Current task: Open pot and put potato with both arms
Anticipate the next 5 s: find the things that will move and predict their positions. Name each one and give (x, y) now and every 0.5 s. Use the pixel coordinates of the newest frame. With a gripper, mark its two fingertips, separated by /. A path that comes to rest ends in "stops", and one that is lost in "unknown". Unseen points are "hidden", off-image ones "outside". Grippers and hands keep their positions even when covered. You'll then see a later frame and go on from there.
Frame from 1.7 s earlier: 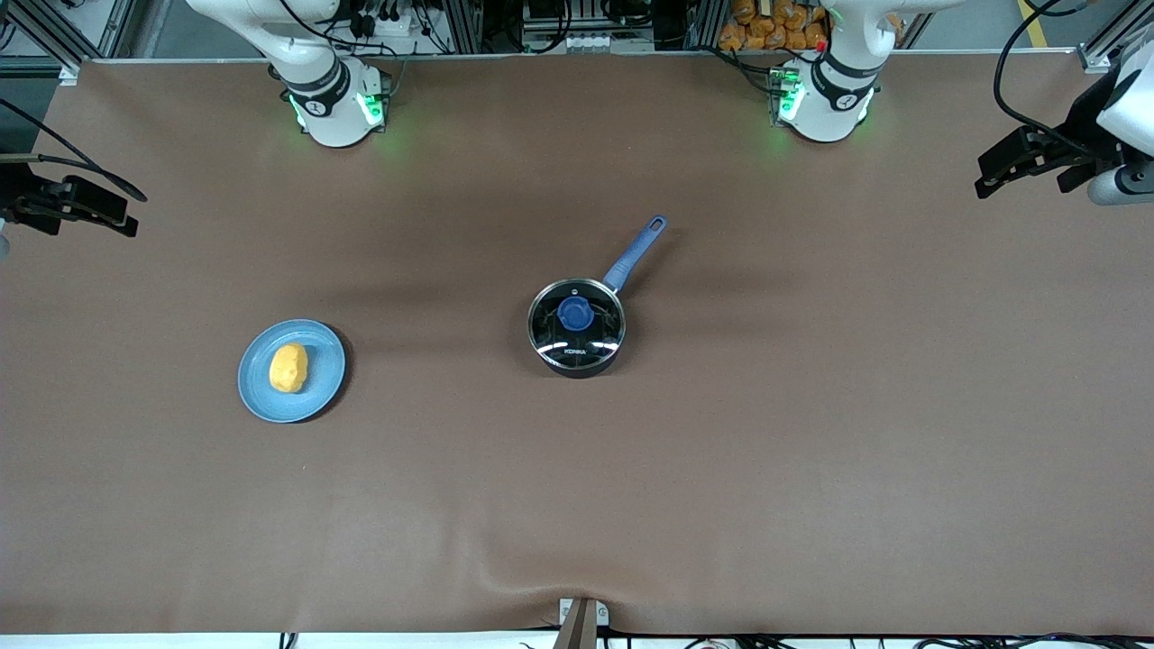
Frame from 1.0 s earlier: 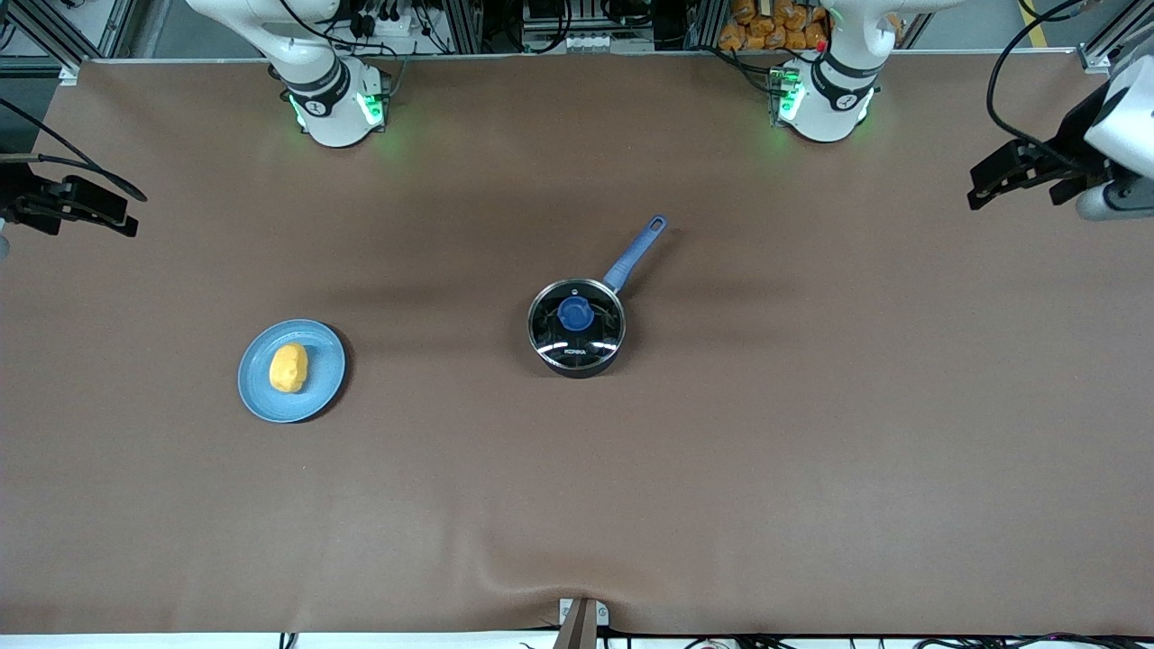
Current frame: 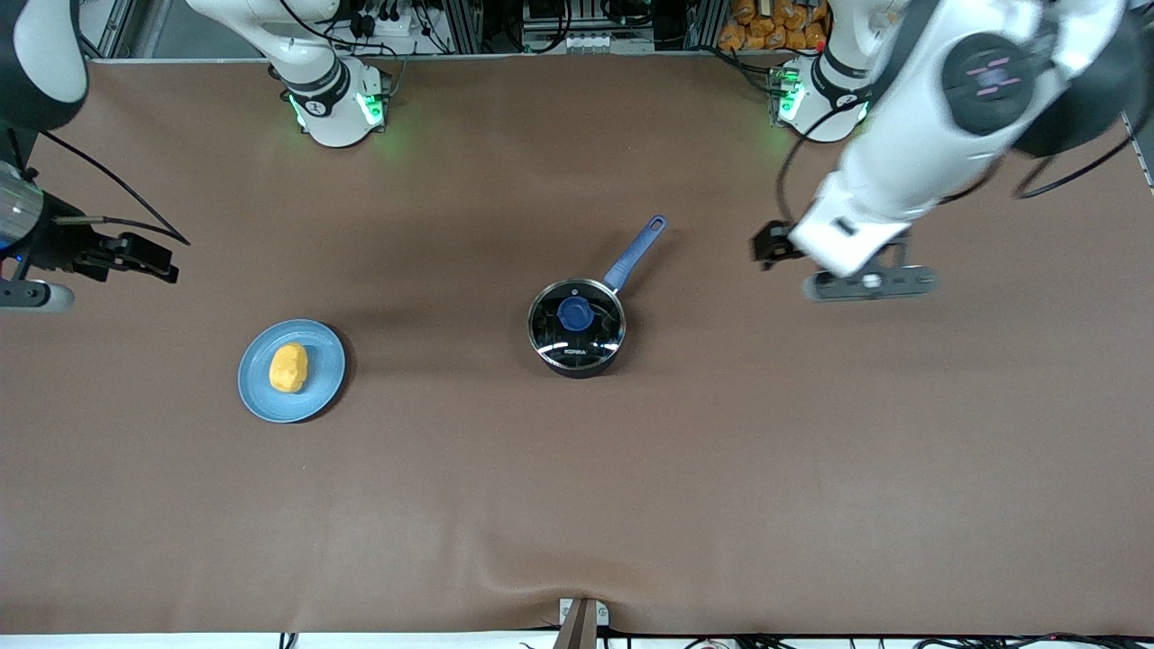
yellow potato: (288, 368) (288, 368) (288, 368) (288, 368) (288, 368) (286, 368) (283, 370) (284, 357) (348, 334) (473, 317) hidden
glass lid with blue knob: (577, 323) (577, 323) (577, 323) (577, 323) (577, 323) (596, 332) (674, 353) (800, 370) (857, 373) stops
robot's left gripper: (771, 264)/(838, 261) (628, 300)/(685, 290) (570, 328)/(617, 306) (549, 327)/(593, 304) (557, 328)/(590, 311) (571, 331)/(601, 316) (663, 357)/(695, 338) (796, 369)/(830, 354) (872, 375)/(904, 366) (859, 367)/(888, 360) (855, 375)/(895, 364)
robot's right gripper: (109, 274)/(173, 276) (154, 313)/(212, 314) (200, 344)/(252, 346) (228, 371)/(276, 372) (242, 372)/(288, 373) (257, 371)/(302, 369) (275, 373)/(301, 372) (264, 364)/(292, 362) (332, 332)/(363, 332) (465, 309)/(497, 311) (537, 318)/(567, 318)

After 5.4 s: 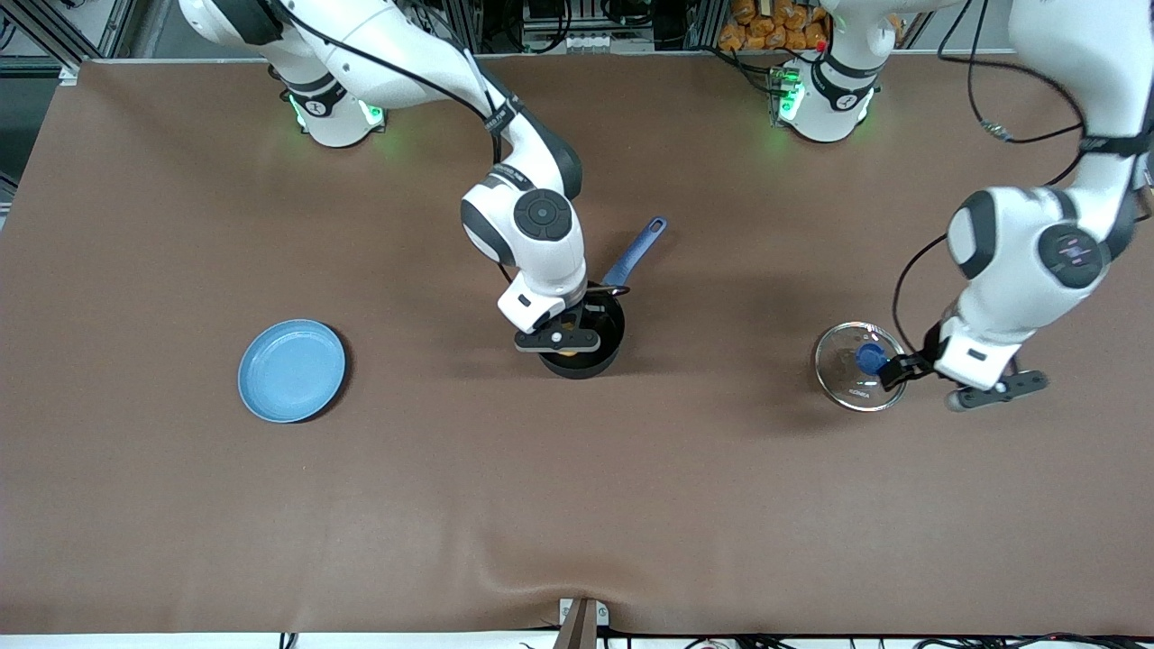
robot's left gripper: (887, 387)/(936, 374) (915, 339)/(977, 327) (936, 281)/(1006, 272) (952, 262)/(1026, 252) (957, 254)/(1031, 243) (953, 247)/(1026, 236) (954, 246)/(1028, 235) (959, 245)/(1033, 235) (959, 245)/(1033, 235) (958, 241)/(1033, 233) (964, 237)/(1040, 228)
robot's right gripper: (553, 335)/(581, 335) (556, 341)/(583, 341) (555, 344)/(588, 345) (543, 341)/(590, 344) (489, 303)/(546, 307) (343, 246)/(411, 252) (168, 247)/(240, 241) (116, 253)/(187, 247) (118, 254)/(190, 248) (128, 250)/(198, 245) (119, 243)/(188, 240)

